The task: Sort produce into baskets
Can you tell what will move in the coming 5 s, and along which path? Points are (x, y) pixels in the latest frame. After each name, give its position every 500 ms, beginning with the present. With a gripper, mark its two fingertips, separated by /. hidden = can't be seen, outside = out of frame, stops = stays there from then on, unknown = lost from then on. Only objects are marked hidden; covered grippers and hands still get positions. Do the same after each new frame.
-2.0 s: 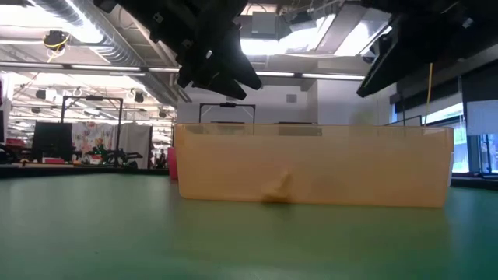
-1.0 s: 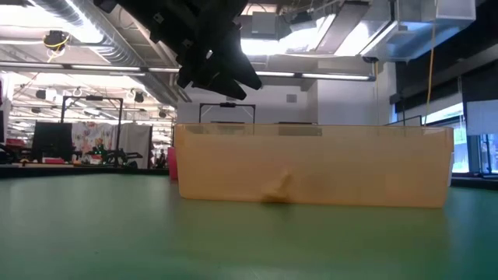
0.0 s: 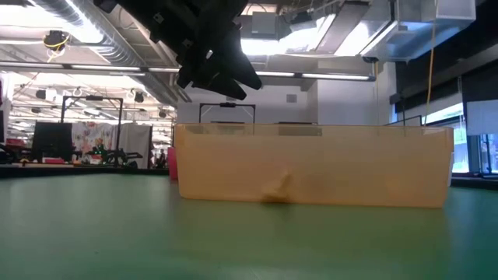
translucent orange basket: (314, 165) (314, 165) (314, 165) (314, 165) (314, 165) (314, 165) (314, 165) (338, 165) (334, 164) (336, 164) (339, 165)
pale green vegetable: hidden (456, 79) (404, 84) hidden hidden hidden hidden hidden hidden hidden hidden
robot's right gripper: outside outside (385, 75)/(380, 76) (392, 95)/(371, 99) outside/(492, 105) outside outside outside outside outside (470, 122)/(452, 116)

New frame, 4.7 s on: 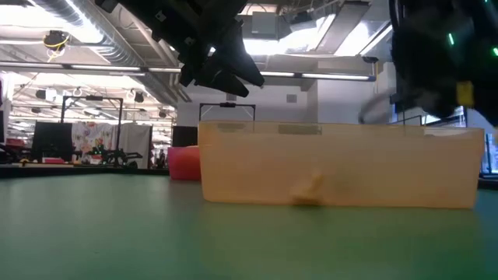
yellow lemon: hidden (397, 109) (310, 110) (279, 119) hidden hidden hidden hidden hidden hidden hidden
robot's left gripper: (248, 94)/(261, 84) (248, 94)/(261, 84) (247, 93)/(260, 84) (244, 91)/(257, 89) (243, 94)/(255, 94) (243, 93)/(256, 90) (244, 87)/(258, 80) (243, 86)/(258, 77) (243, 87)/(258, 77) (243, 87)/(259, 78) (248, 82)/(264, 73)
robot's right gripper: outside (407, 114)/(398, 107) (303, 111)/(307, 107) (273, 113)/(284, 114) (267, 122)/(282, 118) (330, 80)/(333, 85) outside/(492, 74) outside outside outside outside

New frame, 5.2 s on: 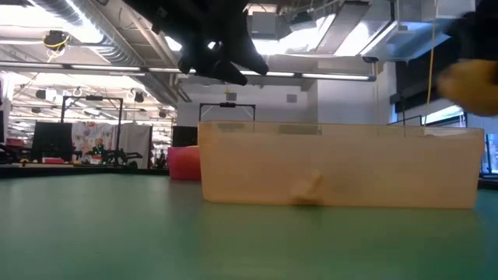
orange-yellow fruit: (472, 86) (384, 99) (297, 112) (251, 122) (242, 125) hidden hidden hidden hidden hidden hidden
robot's left gripper: (247, 82)/(265, 73) (235, 58)/(252, 45) (217, 61)/(230, 57) (216, 67)/(228, 66) (212, 71)/(224, 71) (211, 72)/(223, 71) (210, 73)/(223, 72) (210, 74)/(223, 71) (210, 71)/(224, 64) (209, 77)/(224, 65) (208, 89)/(225, 79)
robot's right gripper: (496, 85)/(471, 89) (342, 87)/(344, 86) (271, 108)/(278, 110) (238, 123)/(247, 123) (236, 123)/(245, 124) (238, 123)/(247, 124) (237, 122)/(252, 123) (313, 83)/(314, 90) (459, 37)/(438, 65) outside outside

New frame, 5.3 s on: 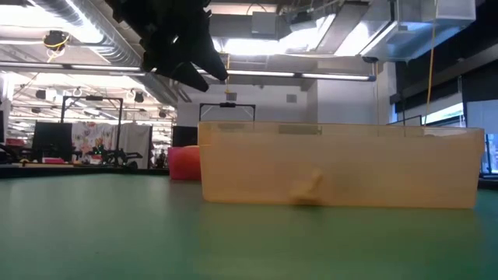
robot's right gripper: outside outside outside outside outside outside (412, 77)/(411, 78) (432, 75)/(416, 90) outside outside outside

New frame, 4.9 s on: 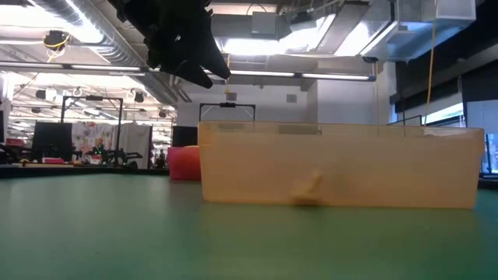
robot's left gripper: (212, 86)/(228, 77) (212, 86)/(228, 77) (212, 86)/(228, 77) (212, 86)/(228, 77) (215, 84)/(231, 73) (216, 82)/(233, 72) stops
robot's right gripper: outside outside outside outside (421, 82)/(420, 82) (375, 77)/(365, 80) outside outside outside outside outside

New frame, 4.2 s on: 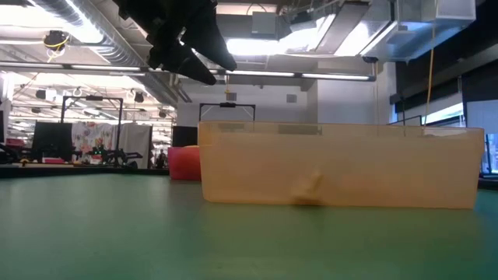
yellow lemon: hidden hidden hidden hidden hidden hidden hidden (393, 78) (325, 102) (283, 108) (280, 128)
robot's right gripper: outside outside outside outside outside outside outside (410, 72)/(402, 67) (315, 101)/(316, 100) (277, 107)/(282, 108) (273, 124)/(279, 125)

